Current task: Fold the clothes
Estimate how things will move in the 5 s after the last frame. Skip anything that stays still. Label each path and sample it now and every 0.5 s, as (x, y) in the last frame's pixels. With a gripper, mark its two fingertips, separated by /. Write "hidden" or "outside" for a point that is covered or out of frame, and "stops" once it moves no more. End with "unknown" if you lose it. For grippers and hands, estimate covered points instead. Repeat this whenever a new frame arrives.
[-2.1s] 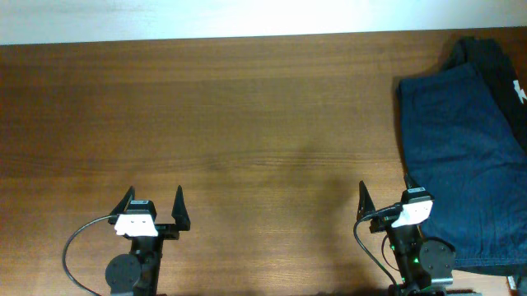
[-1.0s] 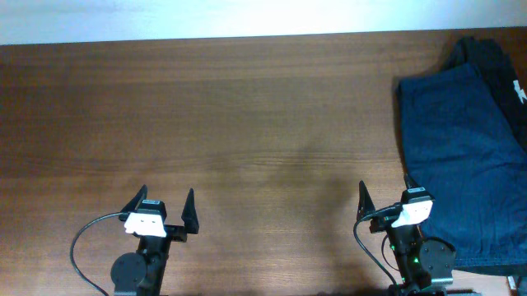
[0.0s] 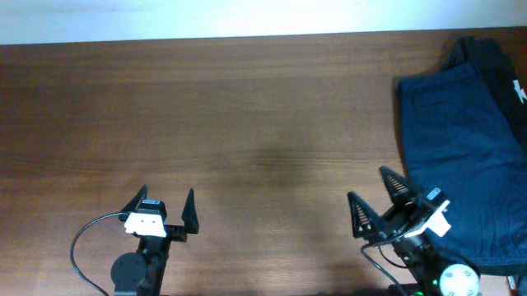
navy blue shorts: (467, 169) (467, 169) (467, 169) (467, 167) (468, 160) (382, 151) (271, 153) (255, 150) (263, 145) (270, 140) (272, 139)
robot's right gripper: (353, 191)/(384, 166) (373, 64)/(419, 62) (391, 98)/(428, 92) (399, 104)/(413, 102) (416, 85)/(416, 85) (207, 95)/(207, 95) (235, 110)/(274, 99) (320, 134)/(356, 143) (307, 157)/(332, 163) (343, 120)/(343, 121) (359, 99)/(396, 113)

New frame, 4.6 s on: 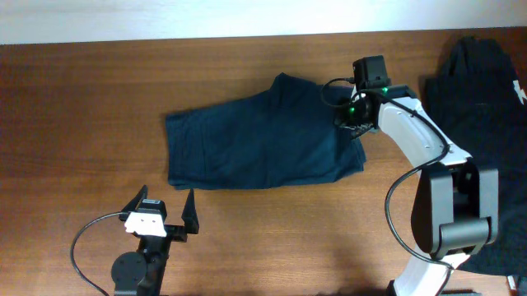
navy blue shorts: (272, 139) (272, 139) (272, 139) (272, 139) (272, 139) (260, 144) (247, 149) (251, 142) (215, 134) stops
robot's left gripper: (143, 186)/(187, 189) (143, 186)/(187, 189) (167, 183)/(209, 197) (151, 149)/(196, 152) (153, 159)/(189, 148) (177, 149)/(195, 143) (135, 144)/(135, 144) (243, 110)/(243, 110) (137, 100)/(137, 100) (223, 107)/(225, 107) (209, 123)/(236, 121)
robot's right gripper: (339, 116)/(348, 119) (381, 105)/(417, 121) (420, 117)/(455, 139) stops

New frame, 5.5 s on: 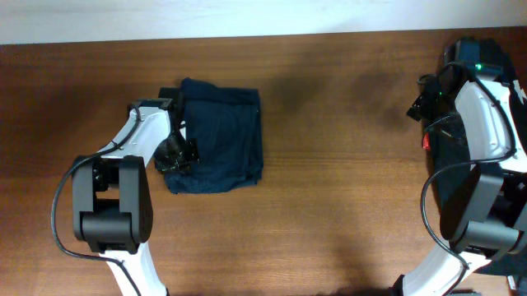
navy blue shorts: (212, 138) (211, 146) (211, 146) (207, 150) (209, 151) (114, 133) (75, 108) (75, 90) (71, 85) stops
robot's left gripper: (185, 172)/(185, 172) (176, 112)/(176, 112) (162, 136)/(169, 134) (177, 206)/(182, 205) (169, 166)/(176, 163) (50, 170)/(51, 162) (98, 143)/(98, 143) (82, 116)/(82, 116) (80, 111)/(91, 99) (62, 95)/(62, 95) (72, 93)/(72, 93)

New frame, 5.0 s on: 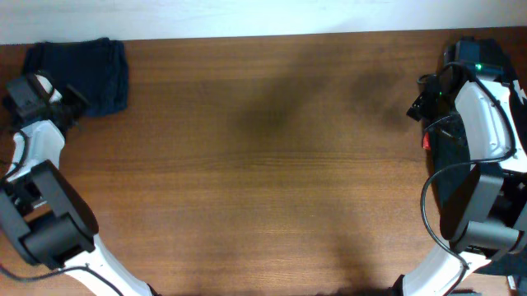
robot's left gripper: (72, 93)/(72, 93) (80, 113)/(84, 109) (118, 146)/(140, 116) (118, 240)/(157, 213) (119, 223)/(167, 214) (129, 190)/(171, 185) stops
robot's right gripper: (420, 117)/(455, 139) (420, 117)/(455, 139) (420, 117)/(455, 139) (420, 117)/(455, 139) (420, 117)/(455, 139) (420, 117)/(455, 139) (420, 117)/(455, 139) (449, 79)/(494, 111) (384, 172)/(424, 176) (373, 175)/(413, 173) (369, 180)/(410, 176)

